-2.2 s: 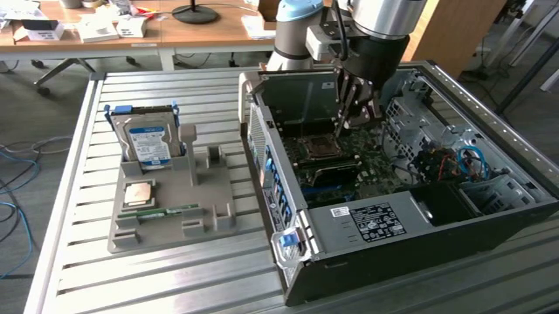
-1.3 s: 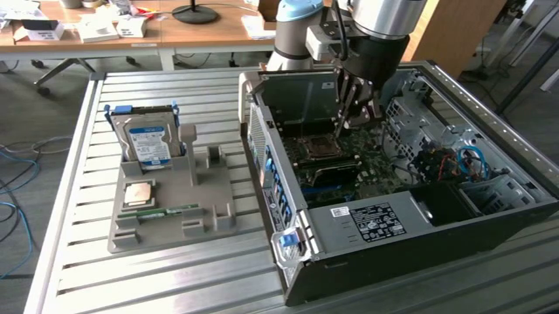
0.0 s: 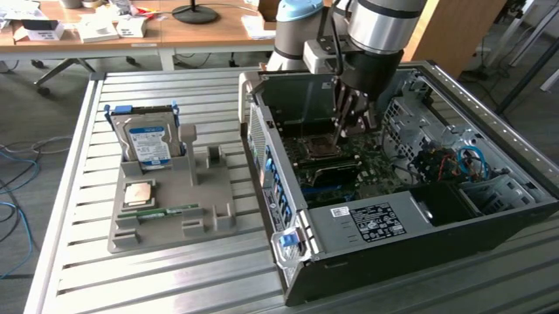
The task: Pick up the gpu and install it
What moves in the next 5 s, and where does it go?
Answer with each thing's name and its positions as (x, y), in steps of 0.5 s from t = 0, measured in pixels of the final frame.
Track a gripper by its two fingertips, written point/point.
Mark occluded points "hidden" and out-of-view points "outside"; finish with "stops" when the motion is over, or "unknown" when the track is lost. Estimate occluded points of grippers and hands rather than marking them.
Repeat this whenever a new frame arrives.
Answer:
gripper: (339, 141)/(339, 141) (338, 145)/(338, 145) (337, 148)/(337, 149) (336, 149)/(336, 150) (334, 149)/(334, 149) (330, 149)/(330, 149) (329, 152)/(329, 152) (328, 154)/(328, 154) stops

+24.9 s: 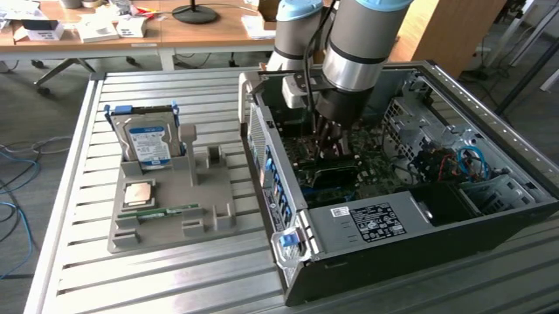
gripper: (320, 160)/(320, 160) (311, 161)/(311, 161) (305, 162)/(305, 162) (301, 162)/(301, 163) (301, 162)/(301, 163) (299, 162)/(299, 162) (297, 162)/(297, 162) (297, 162)/(297, 162) (295, 163)/(295, 163) stops

